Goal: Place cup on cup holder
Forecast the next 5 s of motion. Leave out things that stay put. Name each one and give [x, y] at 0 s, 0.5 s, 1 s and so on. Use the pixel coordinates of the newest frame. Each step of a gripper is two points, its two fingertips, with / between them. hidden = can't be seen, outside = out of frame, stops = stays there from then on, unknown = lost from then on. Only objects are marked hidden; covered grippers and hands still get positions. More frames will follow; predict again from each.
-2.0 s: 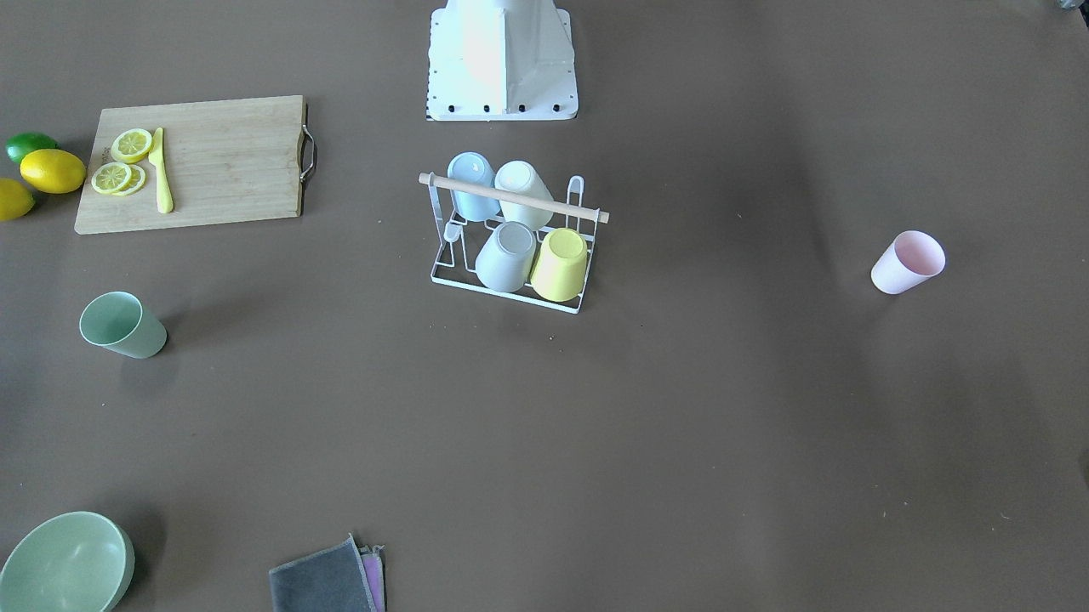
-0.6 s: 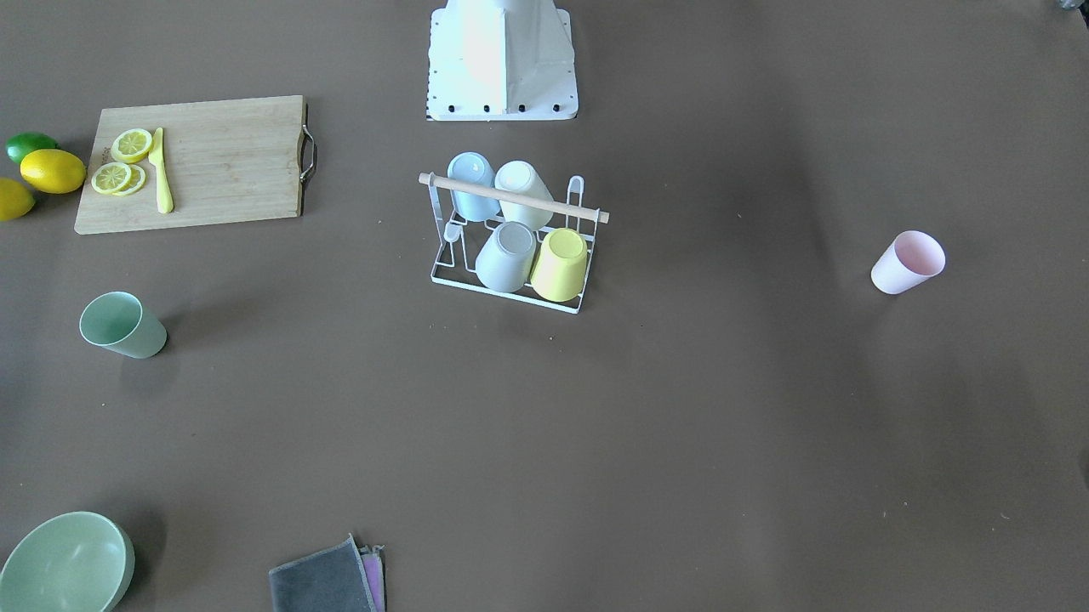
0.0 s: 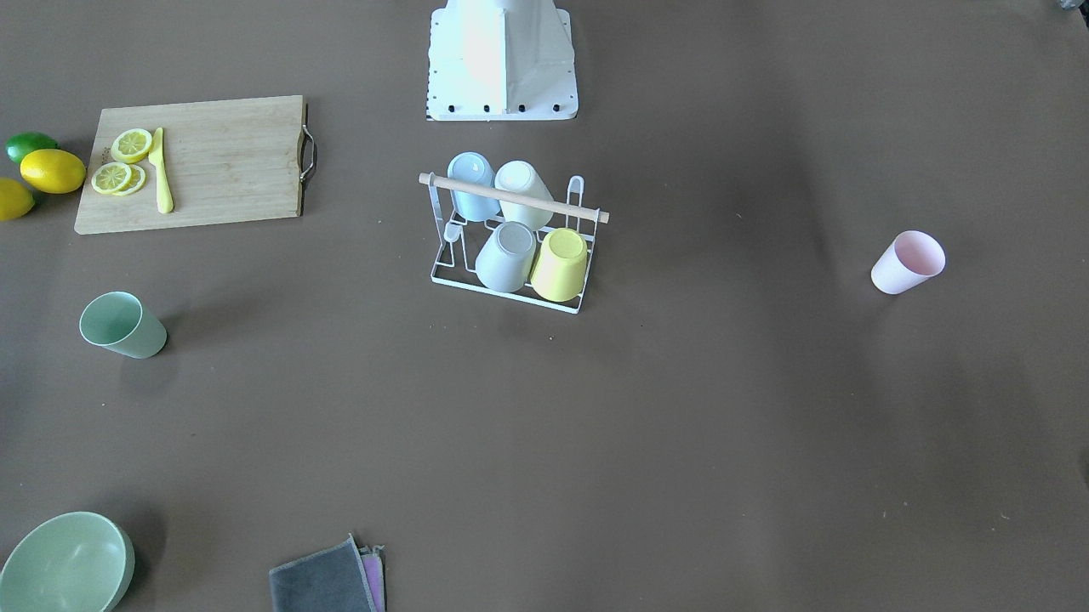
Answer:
robot's left gripper: outside outside outside outside outside outside outside outside outside/[1085, 260] outside/[1076, 263] outside/[1026, 262]
robot's right gripper: outside outside outside outside outside outside outside outside outside outside [50, 342]/outside

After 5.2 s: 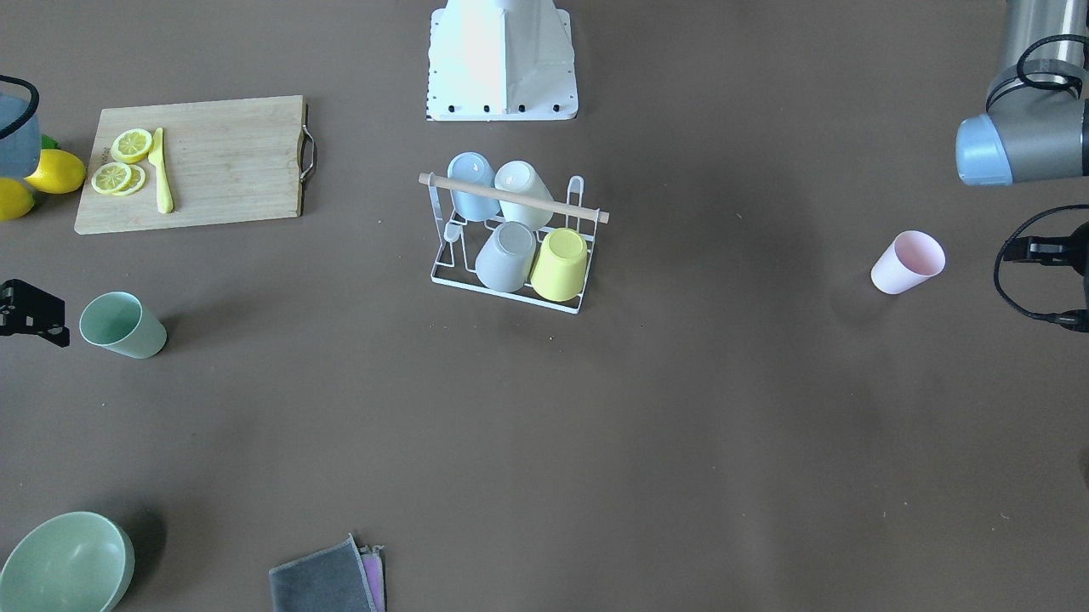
robot's left gripper: outside/[1018, 256] [1080, 245]/[1001, 243] [1022, 275]/[959, 249] [950, 279]/[895, 250] [937, 280]/[881, 251] [949, 288]/[892, 256] [936, 286]/[883, 255] [931, 281]/[880, 250] [938, 277]/[890, 246] [941, 265]/[902, 241] [938, 280]/[898, 256]
robot's right gripper: [65, 340]/outside [103, 345]/[22, 375] [118, 372]/[40, 400] [137, 368]/[62, 399] [147, 349]/[77, 382] [160, 343]/[93, 374] [172, 341]/[107, 372] [175, 332]/[111, 363] [166, 327]/[103, 359] [172, 319]/[111, 350] [174, 315]/[113, 345]

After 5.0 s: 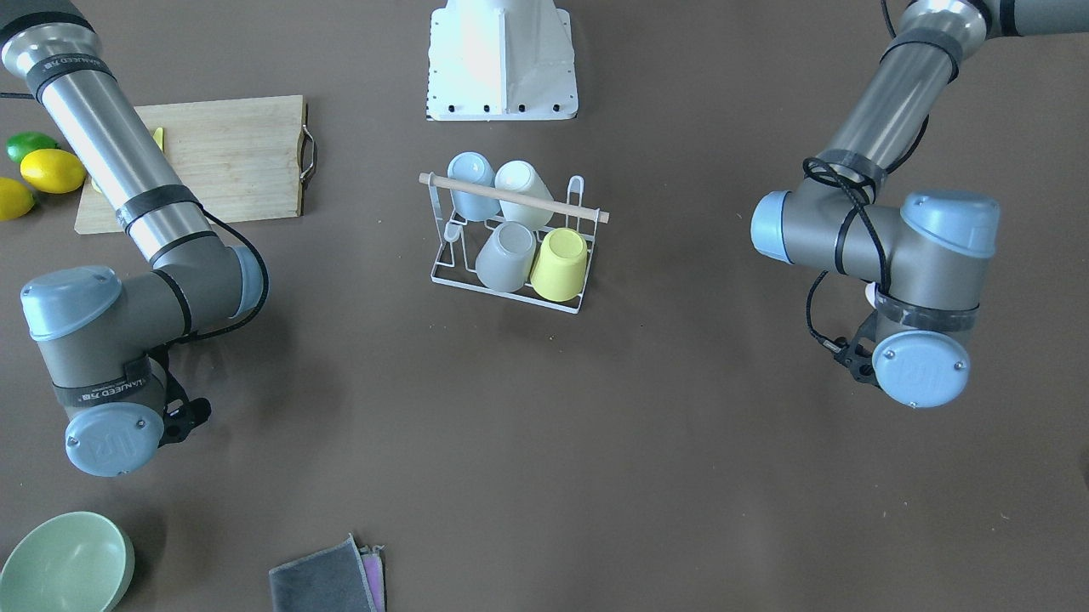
pink cup: [897, 277] [853, 279] [806, 259] [758, 224] [709, 178] [673, 162] [640, 154] [607, 146] [594, 152] [580, 158] [580, 162]
mint green cup: hidden hidden hidden hidden [123, 335] [124, 338] [126, 341] [128, 345] [240, 313] [349, 281] [384, 262]
robot's left gripper: [932, 284]/[892, 260] [882, 285]/[842, 258] [838, 265]/[798, 237] [780, 241]/[744, 209] [729, 197]/[693, 163] [682, 166]/[643, 136] [661, 161]/[621, 136] [629, 159]/[590, 132] [610, 166]/[571, 140] [600, 171]/[561, 145] [600, 173]/[561, 147]
robot's right gripper: [174, 315]/[113, 345] [168, 314]/[107, 345] [143, 317]/[95, 340] [119, 313]/[66, 339] [155, 332]/[99, 362] [112, 317]/[44, 349] [114, 333]/[41, 367] [186, 345]/[112, 384] [324, 330]/[259, 370] [392, 283]/[339, 322] [424, 262]/[380, 305]

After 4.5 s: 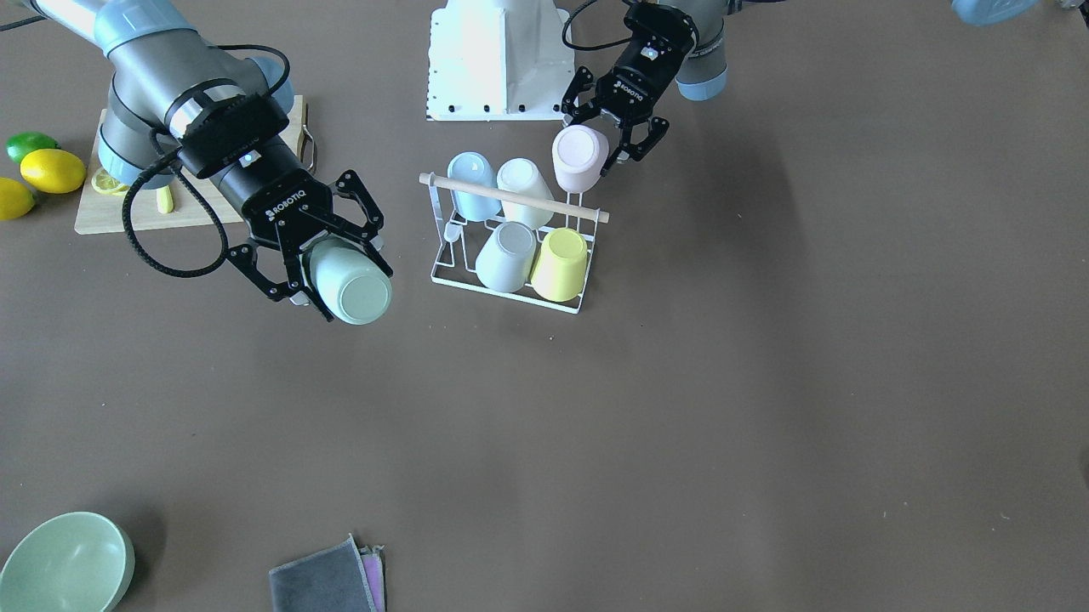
pink cup: [580, 158] [580, 161] [579, 165] [577, 179] [575, 195] stops
mint green cup: [347, 282] [383, 263] [419, 243] [446, 229] [458, 222] [460, 215] [460, 216] [457, 231] [455, 238] [453, 242] [451, 246]
robot's left gripper: [600, 171]/[562, 145] [600, 172]/[561, 147] [599, 177]/[560, 152] [599, 180]/[560, 154] [611, 180]/[556, 145] [635, 164]/[579, 126] [678, 145]/[623, 106] [713, 188]/[661, 152] [854, 249]/[795, 232] [1010, 245]/[959, 250] outside/[1050, 257]
robot's right gripper: [391, 283]/[338, 322] [422, 264]/[378, 307] [462, 225]/[426, 269] [486, 222]/[451, 263] [495, 214]/[462, 255] [495, 209]/[463, 249] [490, 201]/[459, 241] [485, 199]/[452, 241] [484, 185]/[439, 242] [489, 183]/[430, 239] [444, 258]/[368, 302]

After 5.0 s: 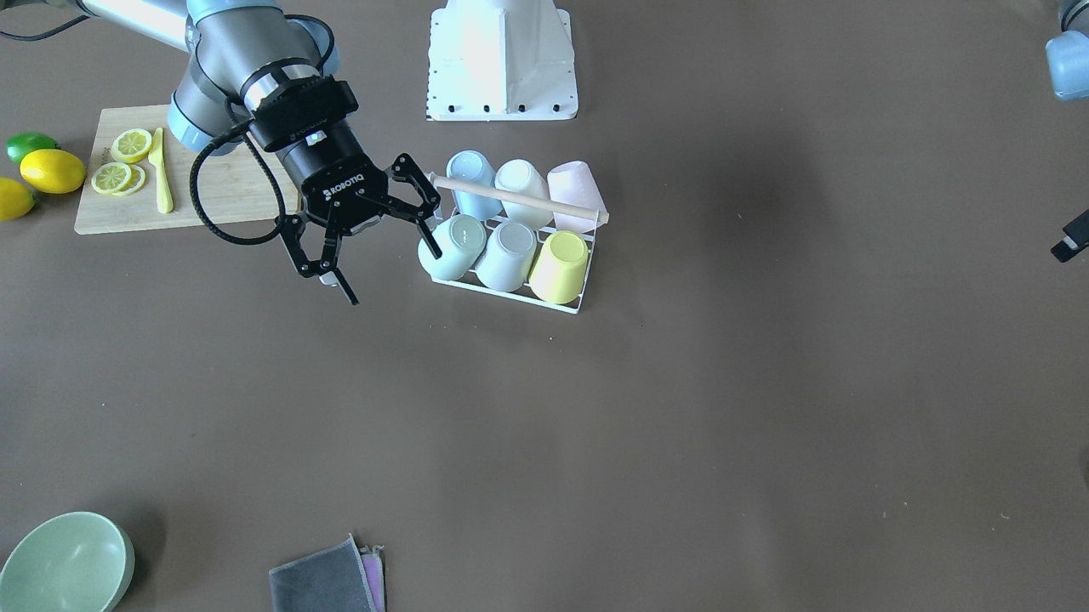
robot's left gripper: outside/[1057, 257] outside/[1087, 256] outside outside outside outside outside outside outside stops
robot's right gripper: [438, 263]/[361, 305] [349, 293]/[264, 317] [141, 304]/[45, 300] [59, 261]/outside outside outside outside outside outside outside outside

